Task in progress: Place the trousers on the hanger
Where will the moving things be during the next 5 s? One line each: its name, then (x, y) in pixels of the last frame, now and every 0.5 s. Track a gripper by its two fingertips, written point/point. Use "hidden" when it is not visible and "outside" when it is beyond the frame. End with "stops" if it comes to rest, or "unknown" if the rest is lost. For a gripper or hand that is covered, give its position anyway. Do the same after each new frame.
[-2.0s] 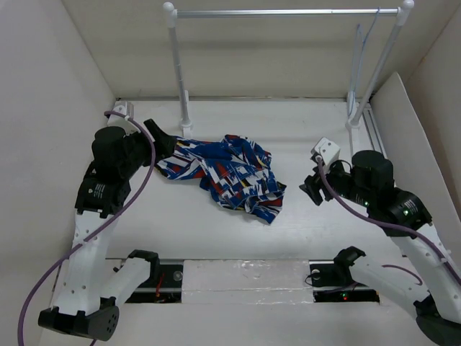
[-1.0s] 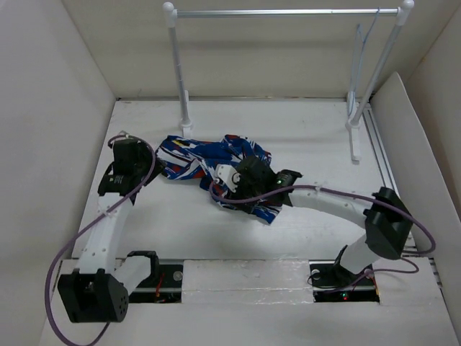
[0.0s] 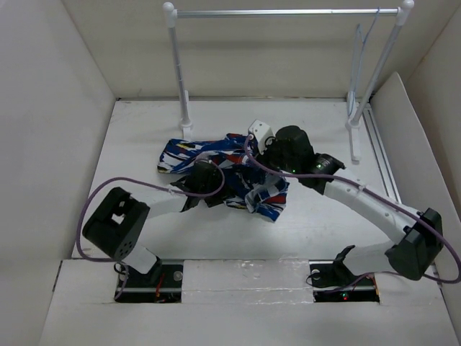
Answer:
blue patterned trousers: (230, 173) (245, 181) (248, 197) (252, 213) (252, 215) (251, 214) (256, 204) (256, 203) (256, 203) (245, 199) (243, 199)
robot's left gripper: (225, 199)/(233, 196) (206, 183)/(207, 182) (209, 203)/(210, 202) (190, 190)/(214, 184) (168, 199)/(190, 192) (172, 190)/(174, 189) (161, 139)/(182, 135) (141, 183)/(153, 172) (156, 174)/(157, 173) (96, 141)/(100, 134) (180, 149)/(192, 142)
robot's right gripper: (258, 158)/(258, 157) (289, 143)/(289, 142) (319, 161)/(334, 157) (302, 181)/(302, 181) (245, 198)/(253, 186) (262, 195)/(272, 185) (275, 188)/(287, 178) (281, 190)/(283, 187) (277, 195)/(284, 187) (295, 188)/(308, 181) (333, 179)/(351, 181)

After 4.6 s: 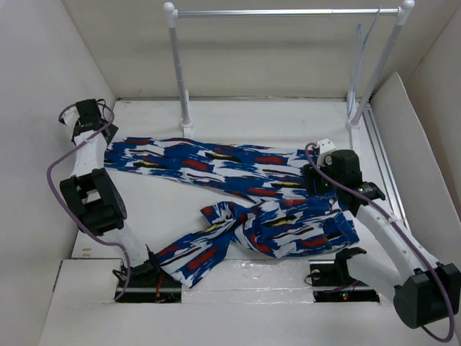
blue patterned trousers: (243, 199) (243, 199) (248, 198) (274, 192) (277, 191) (277, 191) (277, 191) (275, 185) stops
robot's left gripper: (103, 149)/(112, 136) (203, 154)/(216, 150) (202, 176)/(215, 172) (172, 171)/(187, 164) (173, 169)/(187, 164) (125, 98)/(141, 87) (133, 114)/(148, 105) (131, 124)/(147, 115) (170, 153)/(183, 149) (182, 143)/(189, 142) (183, 148)/(186, 148)
robot's right gripper: (304, 183)/(318, 178) (335, 181)/(353, 185) (339, 177)/(339, 177) (372, 149)/(386, 157) (282, 165)/(288, 162) (189, 247)/(188, 230) (186, 242)/(186, 242) (204, 154)/(210, 144) (234, 183)/(234, 183) (244, 203)/(247, 196) (245, 203)/(249, 195)

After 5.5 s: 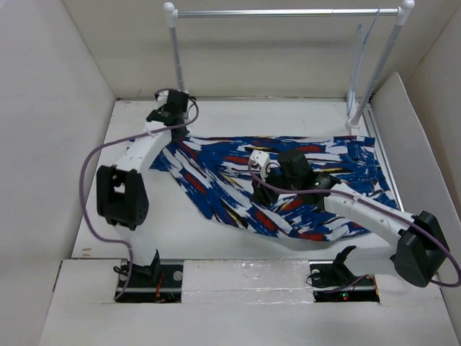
blue patterned trousers: (275, 183) (277, 181) (269, 188) (263, 191) (262, 192) (263, 190) (265, 182) (265, 182) (265, 182) (263, 181) (256, 182)
robot's left gripper: (175, 136)/(177, 136) (126, 156)/(127, 155) (109, 191)/(109, 189) (105, 208)/(112, 191) (100, 195)/(106, 181) (109, 188)/(115, 177) (121, 195)/(130, 181) (137, 200)/(144, 187) (140, 206)/(144, 194) (140, 193)/(140, 192) (110, 204)/(110, 203)
robot's right gripper: (249, 199)/(253, 191) (260, 190)/(264, 182) (286, 190)/(294, 184) (212, 202)/(214, 192) (182, 219)/(183, 208) (171, 210)/(171, 210) (184, 176)/(187, 171) (200, 165)/(200, 165) (281, 193)/(290, 185) (316, 198)/(323, 196) (324, 200)/(341, 201)

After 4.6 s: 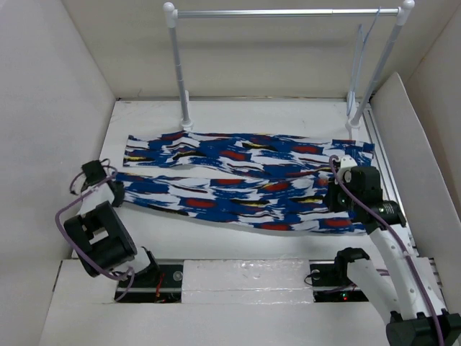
blue patterned trousers: (259, 180) (255, 182) (252, 184) (256, 181) (260, 177) (260, 177) (259, 173) (253, 157) (251, 154) (251, 149) (251, 149)
robot's left gripper: (121, 200)/(122, 199) (117, 203)/(117, 202) (126, 201)/(126, 200) (119, 196)/(119, 194) (134, 192)/(134, 191) (146, 184)/(147, 183) (124, 179)/(125, 178) (116, 164)/(116, 163) (126, 151)/(126, 150) (120, 139)/(135, 121) (127, 167)/(140, 147)
robot's right gripper: (323, 200)/(323, 200) (337, 197)/(355, 202) (348, 171)/(368, 178) (363, 162)/(364, 163) (372, 176)/(391, 185) (365, 209)/(378, 223) (376, 210)/(376, 210) (389, 163)/(389, 163) (376, 136)/(376, 137) (366, 129)/(384, 136) (347, 161)/(357, 165)

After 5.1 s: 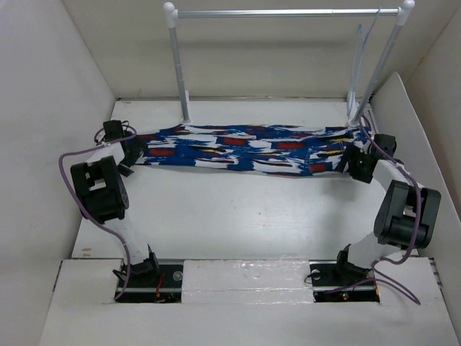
blue patterned trousers: (251, 149) (251, 149) (250, 165) (246, 177) (243, 182) (250, 182) (271, 179) (268, 181) (233, 188) (213, 192) (211, 192)
robot's left gripper: (132, 170)/(145, 151) (139, 153)/(139, 151) (129, 169)/(130, 168) (108, 194)/(120, 179) (191, 163)/(196, 161) (229, 193)/(231, 193) (270, 204)/(272, 204) (283, 201)/(285, 201) (139, 138)/(140, 137) (107, 122)/(111, 118) (184, 186)/(188, 184)
robot's right gripper: (336, 169)/(352, 176) (334, 168)/(334, 168) (342, 188)/(342, 188) (343, 196)/(363, 205) (355, 191)/(371, 206) (371, 174)/(371, 174) (379, 138)/(379, 138) (339, 126)/(339, 126) (220, 133)/(220, 132) (153, 192)/(165, 175) (246, 186)/(246, 186)

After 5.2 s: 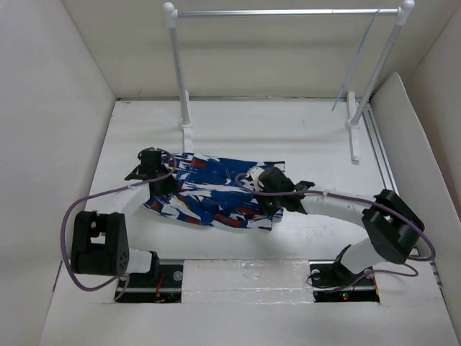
light blue wire hanger: (357, 62) (357, 62) (357, 62) (357, 60) (352, 54) (339, 67) (316, 118) (306, 135) (301, 144) (283, 187) (284, 197)
robot's left gripper: (177, 186)/(178, 186) (176, 168)/(177, 167) (246, 178)/(248, 178) (243, 185)/(246, 185) (244, 177)/(255, 177) (283, 110)/(299, 110) (298, 113)/(313, 112) (291, 119)/(300, 118) (298, 123)/(299, 123) (279, 169)/(281, 168) (275, 184)/(276, 183)
robot's right gripper: (261, 209)/(261, 209) (263, 203)/(270, 196) (353, 62)/(375, 56) (341, 81)/(357, 80) (342, 77)/(342, 77) (340, 97)/(340, 97) (319, 140)/(319, 140) (314, 155)/(314, 155) (308, 160)/(308, 160) (310, 184)/(325, 175) (289, 192)/(296, 187)

